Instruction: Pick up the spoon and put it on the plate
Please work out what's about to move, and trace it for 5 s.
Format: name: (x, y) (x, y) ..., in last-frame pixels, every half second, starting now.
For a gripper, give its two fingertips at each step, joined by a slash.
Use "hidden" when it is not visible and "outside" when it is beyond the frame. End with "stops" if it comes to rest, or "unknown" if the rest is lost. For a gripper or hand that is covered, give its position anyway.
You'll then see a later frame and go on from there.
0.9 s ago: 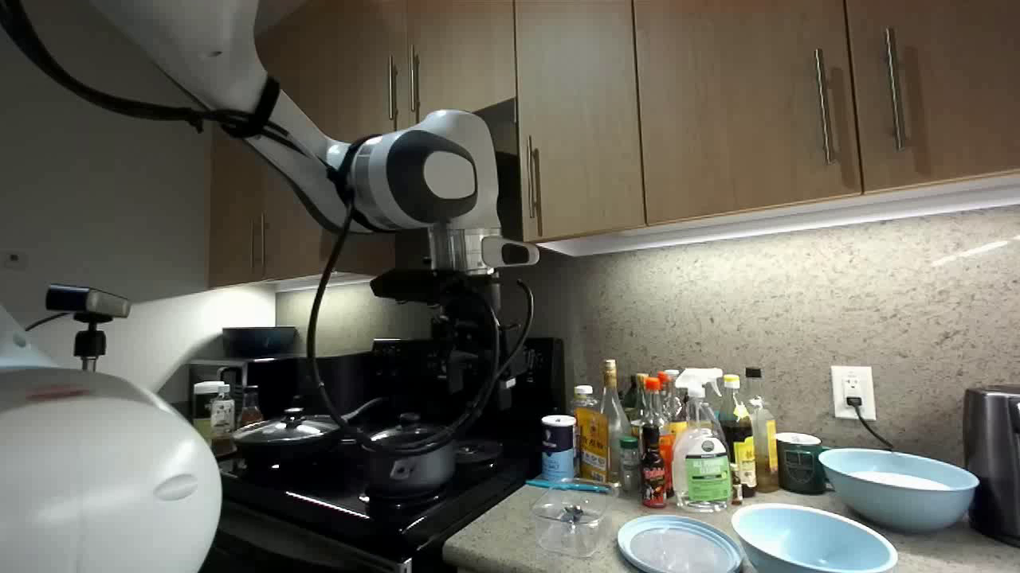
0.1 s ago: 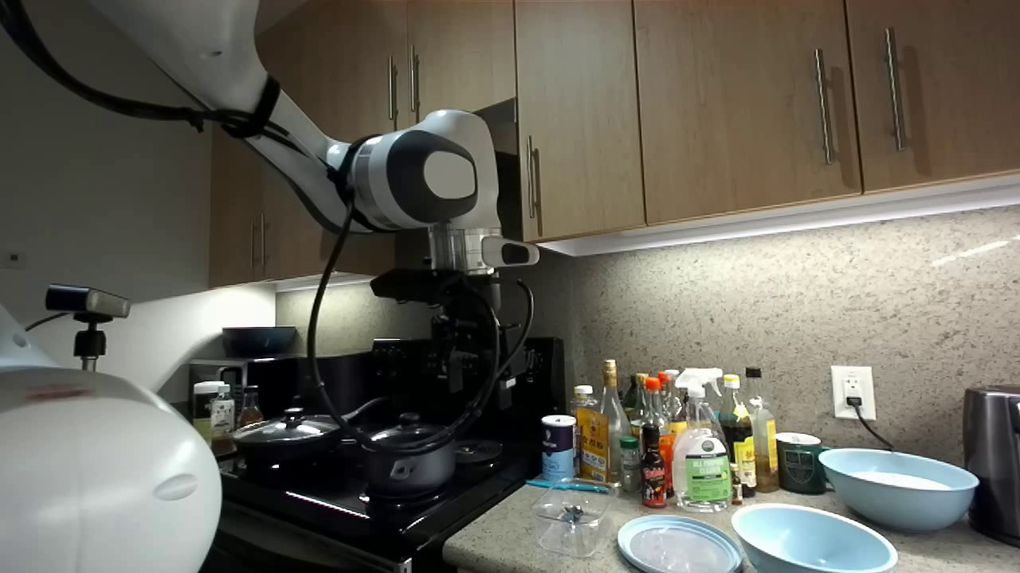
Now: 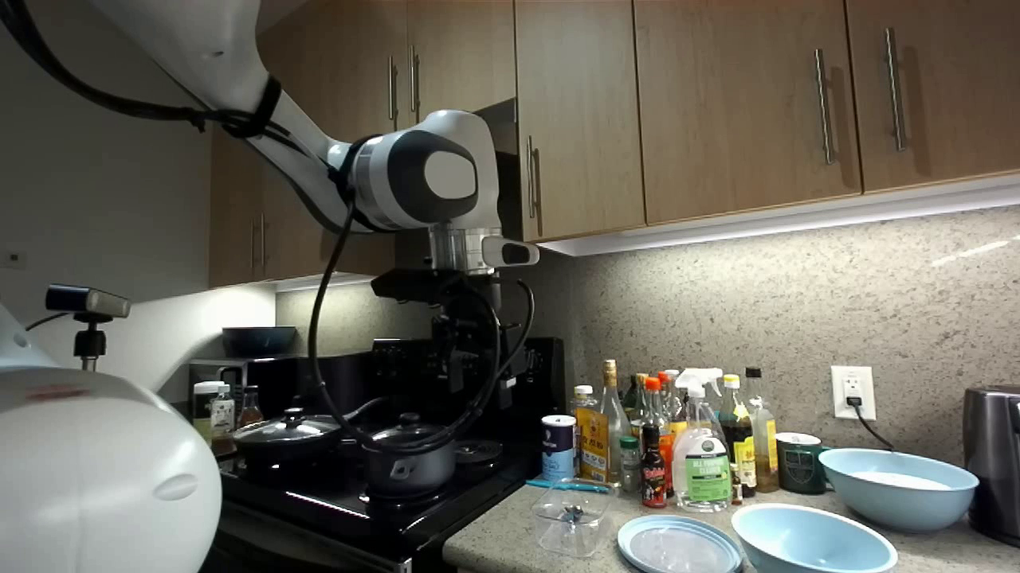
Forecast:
gripper: (502, 405)/(459, 391) (536, 388)/(492, 382) (555, 383)/(513, 380) (575, 401)/(533, 396) (602, 425)/(558, 424) (606, 432)/(560, 431) (601, 459)/(554, 463) (598, 460)/(551, 466) (590, 480)/(541, 487) (586, 495)/(538, 502) (594, 510)/(546, 516)

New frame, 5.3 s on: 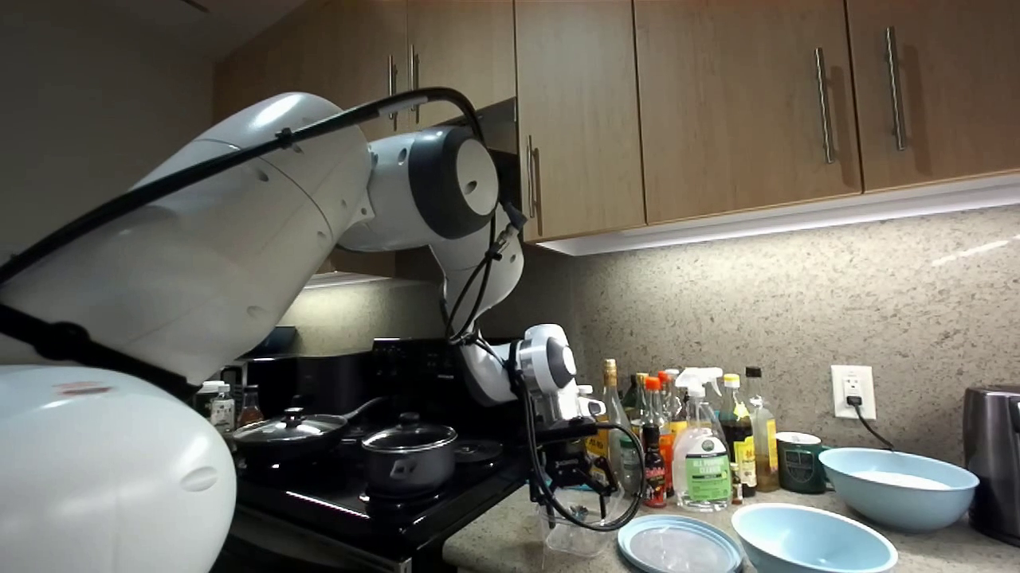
metal spoon: (577, 516) (583, 516) (583, 516) (565, 490) (574, 474) (579, 471) (609, 489) (642, 516) (653, 524) (658, 535) (663, 549)
gripper: (604, 520)/(555, 525) (597, 522)/(569, 525) (583, 523)/(577, 524) (566, 497)/(560, 498) (566, 468)/(560, 469) (581, 472)/(575, 473) (602, 486)/(595, 487) (640, 520)/(632, 521) (648, 525)/(641, 526) (658, 532)/(651, 533) (673, 528)/(646, 531)

